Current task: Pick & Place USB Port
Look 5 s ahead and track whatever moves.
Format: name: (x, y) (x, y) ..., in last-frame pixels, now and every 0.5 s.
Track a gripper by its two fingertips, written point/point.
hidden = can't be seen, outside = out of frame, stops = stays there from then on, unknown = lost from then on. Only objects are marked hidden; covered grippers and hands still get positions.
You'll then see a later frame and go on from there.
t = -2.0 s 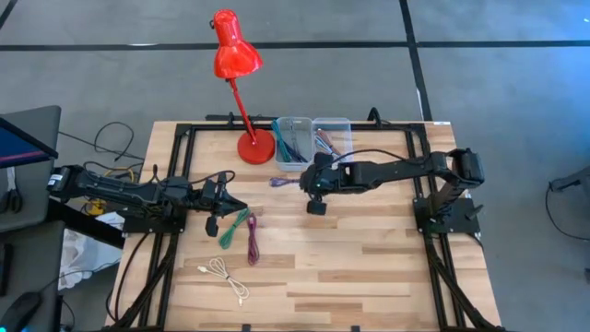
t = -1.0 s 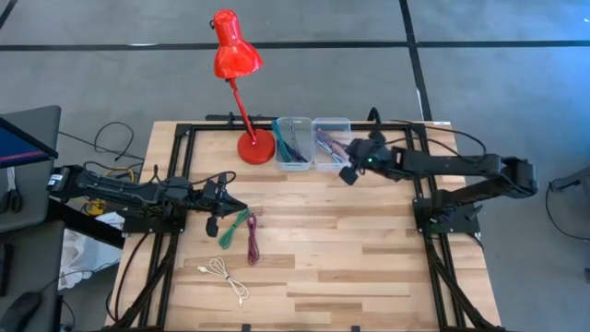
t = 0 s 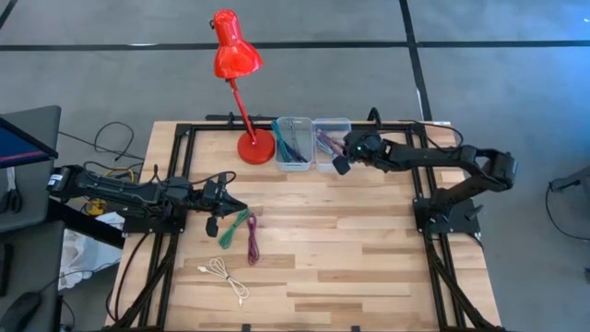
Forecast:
robot's left gripper: (247, 207)/(247, 207) (247, 207)/(247, 207) (247, 205)/(247, 205) (247, 206)/(247, 207) (245, 203)/(244, 206) (234, 202)/(234, 202) (234, 204)/(234, 204) (227, 212)/(227, 215) (234, 219)/(236, 223) (236, 218)/(238, 221) (227, 219)/(227, 220)
robot's right gripper: (340, 148)/(342, 146) (324, 159)/(326, 155) (319, 177)/(320, 173) (320, 175)/(321, 171) (324, 177)/(325, 173) (335, 169)/(336, 166) (351, 180)/(352, 177) (357, 189)/(358, 186) stops

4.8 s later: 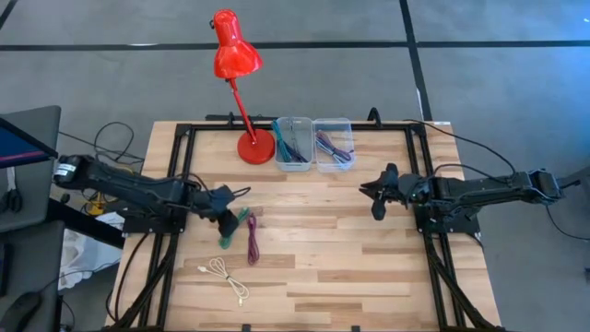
green coiled cable: (234, 228) (234, 228) (234, 228) (234, 228) (234, 228) (234, 228) (235, 228) (237, 226) (252, 200) (271, 190) (282, 189)
robot's left gripper: (235, 219)/(236, 220) (231, 220)/(231, 220) (235, 221)/(235, 222) (239, 223)/(239, 223) (236, 226)/(239, 229) (236, 218)/(241, 222) (236, 219)/(240, 223) (241, 220)/(242, 221) (254, 197)/(254, 198) (275, 185)/(275, 185) (289, 184)/(289, 184)
robot's right gripper: (359, 189)/(360, 186) (360, 190)/(362, 187) (362, 188)/(363, 185) (363, 189)/(364, 186) (364, 190)/(365, 187) (364, 190)/(365, 187) (364, 190)/(365, 187) (364, 190)/(365, 187) (360, 189)/(361, 186) (344, 189)/(345, 186) (325, 188)/(326, 184)

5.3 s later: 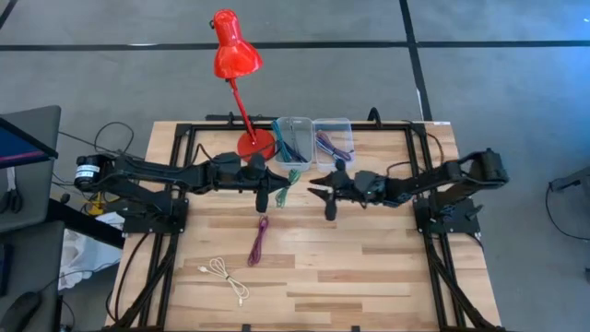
green coiled cable: (287, 188) (288, 187) (288, 185) (288, 184) (294, 176) (320, 158) (337, 146) (336, 146) (331, 147) stops
robot's left gripper: (290, 183)/(290, 183) (290, 182)/(290, 182) (290, 182)/(290, 183) (288, 180)/(288, 182) (274, 179)/(274, 181) (265, 182)/(265, 183) (256, 184)/(256, 185) stops
robot's right gripper: (308, 189)/(309, 183) (286, 198)/(287, 188) (280, 196)/(281, 193) (281, 192)/(281, 191) (286, 182)/(286, 182) (310, 160)/(310, 160) (331, 149)/(331, 149) (330, 151)/(331, 150) (330, 143)/(334, 139) (337, 139)/(340, 134) (324, 179)/(324, 172)

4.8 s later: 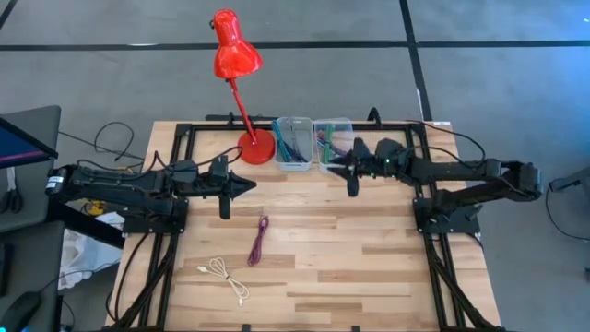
robot's left gripper: (256, 184)/(256, 185) (257, 183)/(257, 183) (257, 193)/(257, 193) (260, 202)/(260, 205) (261, 203)/(262, 205) (259, 218)/(260, 219) (257, 206)/(257, 206) (262, 212)/(262, 212) (264, 220)/(265, 221) (260, 222)/(266, 226) (261, 224)/(268, 229)
robot's right gripper: (327, 168)/(328, 162) (323, 181)/(323, 175) (341, 186)/(340, 177) (359, 197)/(358, 189) (371, 199)/(371, 191) (381, 195)/(381, 187) stops

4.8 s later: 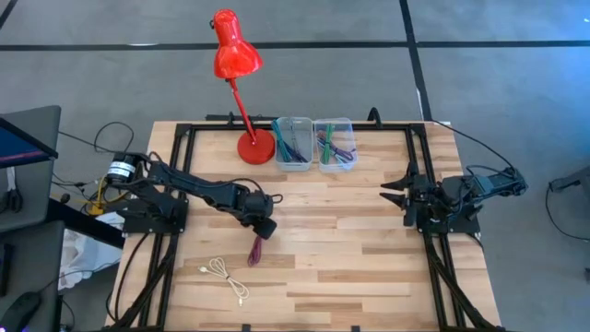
magenta coiled cable: (258, 242) (258, 242) (258, 243) (260, 234) (271, 178) (284, 143) (291, 133) (293, 132) (295, 134) stops
robot's left gripper: (255, 223)/(262, 228) (260, 227)/(266, 231) (265, 230)/(266, 232) (269, 223)/(270, 224) (275, 162)/(276, 164) (286, 128)/(287, 129) (293, 113)/(294, 114) (294, 122)/(296, 123) (290, 117)/(294, 119) (289, 112)/(293, 117) (262, 180)/(262, 187)

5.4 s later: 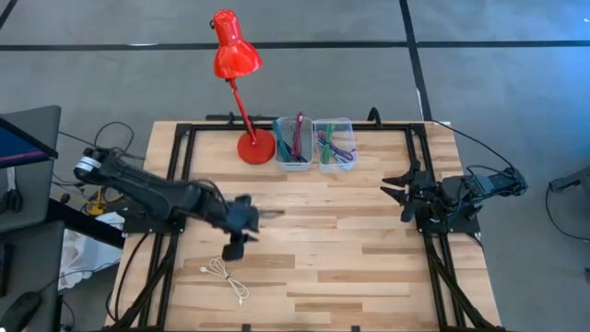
white coiled cable: (226, 279) (226, 279) (226, 279) (226, 279) (226, 279) (226, 278) hidden hidden (305, 182) stops
robot's left gripper: (258, 231)/(257, 238) (237, 247)/(235, 257) (230, 259)/(226, 269) (228, 269)/(224, 279) (230, 272)/(227, 282) (230, 275)/(229, 277) (246, 256)/(246, 256) (286, 201)/(286, 201) (306, 185)/(306, 185) (307, 177)/(307, 177) (309, 180)/(309, 180)
robot's right gripper: (381, 187)/(383, 180) (381, 187)/(383, 181) (381, 187)/(383, 181) (381, 187)/(383, 181) (381, 187)/(383, 181) (381, 187)/(383, 181) (381, 187)/(383, 181) (381, 187)/(383, 181) (381, 187)/(382, 180) (369, 188)/(370, 181) (349, 187)/(352, 176)

